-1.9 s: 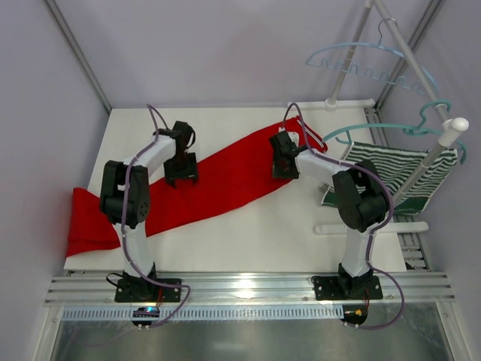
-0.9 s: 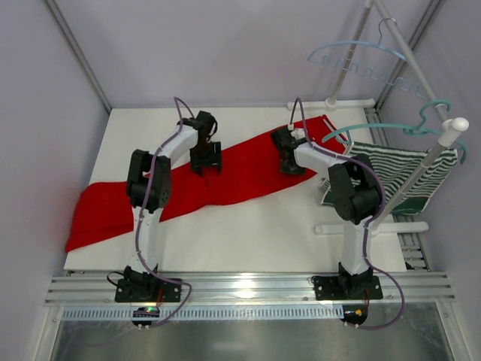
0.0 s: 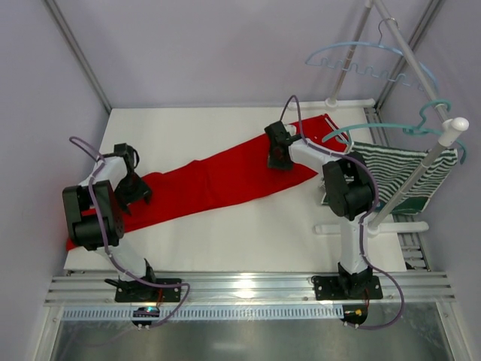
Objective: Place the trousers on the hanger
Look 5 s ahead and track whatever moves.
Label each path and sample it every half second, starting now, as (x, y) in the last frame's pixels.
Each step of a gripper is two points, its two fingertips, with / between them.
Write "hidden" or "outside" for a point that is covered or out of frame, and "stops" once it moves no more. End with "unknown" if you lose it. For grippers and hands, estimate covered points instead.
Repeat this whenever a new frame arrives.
red trousers: (210, 183) (219, 175) stops
robot's left gripper: (131, 214)/(146, 204) (152, 190)/(166, 181) (113, 197)/(122, 184) (101, 207)/(108, 196) (104, 202)/(104, 202) (102, 207)/(104, 204) (101, 206)/(105, 201) (104, 202)/(104, 202) (98, 202)/(98, 202) (95, 213)/(95, 213) (96, 219)/(96, 219)
robot's right gripper: (274, 168)/(283, 169) (287, 168)/(296, 170) stops

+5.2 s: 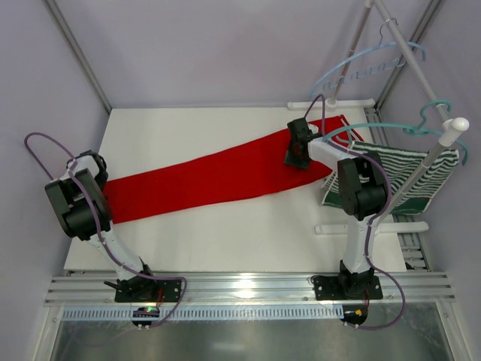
red trousers: (222, 176) (222, 176) (222, 176) (222, 176) (222, 175) (222, 175) (222, 175) (224, 175) (230, 173) stops
robot's left gripper: (92, 225)/(95, 221) (95, 234)/(103, 223) (99, 228)/(103, 224) (100, 223)/(109, 213) (101, 201)/(117, 186) (133, 202)/(148, 187) (148, 193)/(163, 179) (128, 208)/(144, 188) (112, 239)/(124, 216) (107, 236)/(116, 213) (108, 230)/(116, 205)
robot's right gripper: (290, 165)/(299, 168) (290, 166)/(299, 168) (277, 168)/(290, 169) (267, 161)/(281, 161) (263, 162)/(277, 163) (225, 176)/(237, 173) (214, 179)/(216, 178) (217, 181)/(218, 181) (230, 179)/(231, 179) stops

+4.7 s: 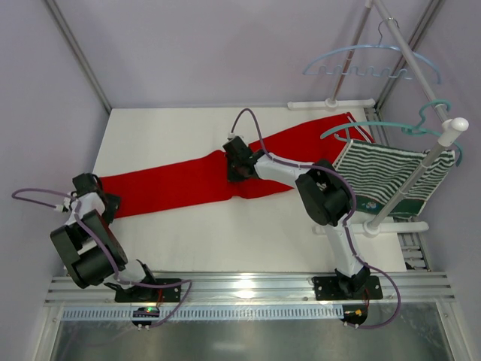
robot's left gripper: (107, 234)/(116, 210) (109, 226)/(117, 202) (101, 227)/(106, 205) (97, 223)/(102, 206) (100, 229)/(106, 208) (104, 217)/(106, 212) (102, 200)/(102, 199) (85, 173)/(85, 172) (65, 173)/(66, 173) (78, 150)/(78, 149) (78, 151)/(79, 150)
robot's right gripper: (230, 180)/(231, 180) (231, 180)/(231, 180) (232, 180)/(233, 180) (234, 181)/(234, 181) (234, 181)/(235, 181) (235, 182)/(236, 182) (233, 180)/(240, 179) (237, 177)/(246, 176) (239, 180)/(250, 179) (274, 172)/(279, 172) (292, 182)/(294, 182)

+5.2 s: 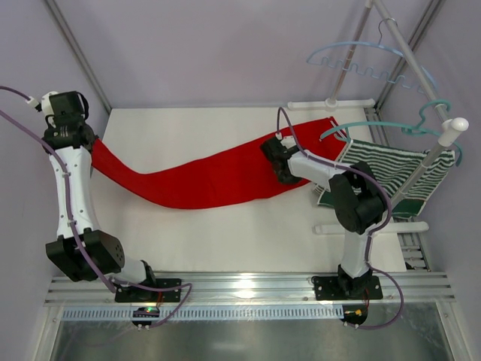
red trousers: (224, 174) (228, 173) (237, 170) (248, 171) (247, 171) (247, 171) (246, 172) (248, 172) (257, 169) (252, 170) (232, 179)
robot's left gripper: (80, 145)/(80, 145) (103, 134)/(103, 134) (196, 143)/(197, 142) (213, 184)/(225, 181) (160, 182)/(173, 173) (158, 198)/(166, 193) (158, 198)/(165, 193) (146, 177)/(165, 165) (166, 185)/(182, 173) (184, 196)/(192, 190) (145, 187)/(145, 187)
robot's right gripper: (292, 181)/(295, 181) (292, 190)/(294, 190) (274, 173)/(286, 173) (250, 175)/(267, 176) (222, 181)/(237, 181) (216, 180)/(230, 180) (218, 181)/(223, 181) (228, 179)/(228, 179) (271, 154)/(271, 154) (271, 154)/(271, 154) (232, 173)/(232, 173)

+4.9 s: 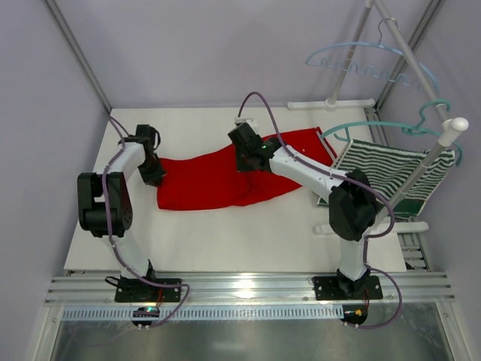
red trousers: (244, 172) (216, 185) (217, 183) (233, 180) (235, 180) (235, 180) (236, 180) (237, 181) (237, 182) (228, 181) (216, 180)
robot's left gripper: (159, 186)/(159, 186) (117, 185)/(134, 179) (132, 175)/(151, 166) (142, 189)/(161, 179) (152, 200)/(169, 189) (157, 201)/(173, 190) (157, 202)/(173, 191) (157, 202)/(173, 191) (157, 202)/(172, 191) (164, 189)/(164, 189) (131, 166)/(144, 157)
robot's right gripper: (242, 167)/(242, 167) (207, 178)/(207, 178) (238, 154)/(238, 154) (275, 156)/(275, 156) (284, 154)/(284, 154) (289, 153)/(289, 153) (293, 151)/(293, 151) (298, 153)/(298, 153) (300, 156)/(306, 155) (290, 183)/(295, 182) (240, 194)/(244, 193)

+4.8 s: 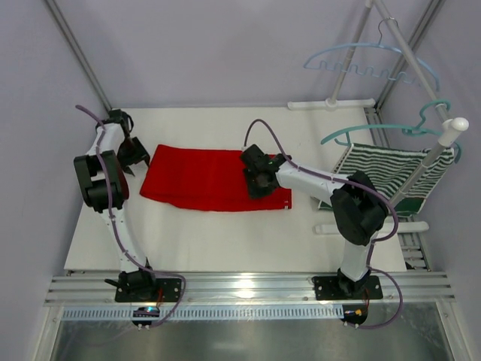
red trousers: (216, 180) (216, 180) (216, 180) (207, 182) (197, 186) stops
robot's left gripper: (136, 175)/(148, 167) (147, 162)/(159, 152) (162, 162)/(171, 151) (159, 162)/(167, 151) (129, 157)/(139, 145) (161, 164)/(175, 154) (179, 175)/(200, 167) (184, 188)/(203, 180) (190, 190)/(207, 181) (192, 187)/(208, 179) (192, 183)/(207, 178)
robot's right gripper: (253, 197)/(258, 196) (245, 186)/(247, 185) (270, 181)/(270, 181) (280, 200)/(280, 200) (261, 199)/(261, 199) (270, 168)/(270, 168) (279, 163)/(279, 163) (262, 172)/(262, 172) (269, 157)/(277, 157) (294, 76)/(317, 85) (278, 55)/(299, 64)

